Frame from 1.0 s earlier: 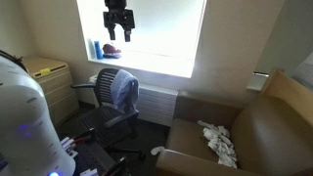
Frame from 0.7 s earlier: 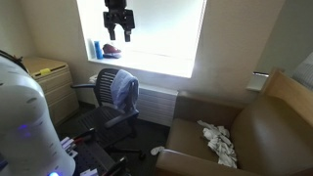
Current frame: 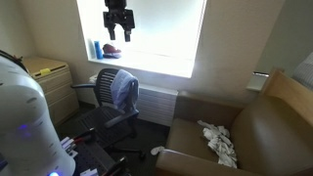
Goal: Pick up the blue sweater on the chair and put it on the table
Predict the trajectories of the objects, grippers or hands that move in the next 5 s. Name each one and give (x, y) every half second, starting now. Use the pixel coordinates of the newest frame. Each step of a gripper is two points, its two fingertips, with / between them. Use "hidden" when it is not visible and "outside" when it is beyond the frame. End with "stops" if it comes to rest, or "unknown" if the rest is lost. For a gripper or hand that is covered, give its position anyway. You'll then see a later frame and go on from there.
light blue sweater: (125, 90) (125, 90) (125, 90) (125, 90) (125, 90) (125, 91) (125, 91) (125, 91) (126, 88) (140, 75) (159, 59)
gripper: (129, 41)/(115, 40) (118, 51)/(104, 48) (94, 63)/(80, 61) (101, 65)/(89, 63) (122, 75)/(113, 74) (126, 79)/(117, 77) (129, 84)/(122, 82) (127, 84)/(123, 83) (127, 82)/(126, 82) (140, 57)/(139, 57) (158, 38)/(158, 37)

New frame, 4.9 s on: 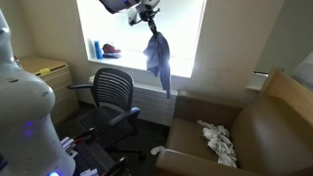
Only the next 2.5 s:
light blue sweater: (159, 58) (159, 63) (198, 64) (213, 78) (202, 110) (192, 129)
gripper: (158, 38)/(157, 38) (160, 40)/(159, 39) (201, 36)/(201, 35) (222, 52)/(223, 51) (219, 50)/(223, 45) unknown

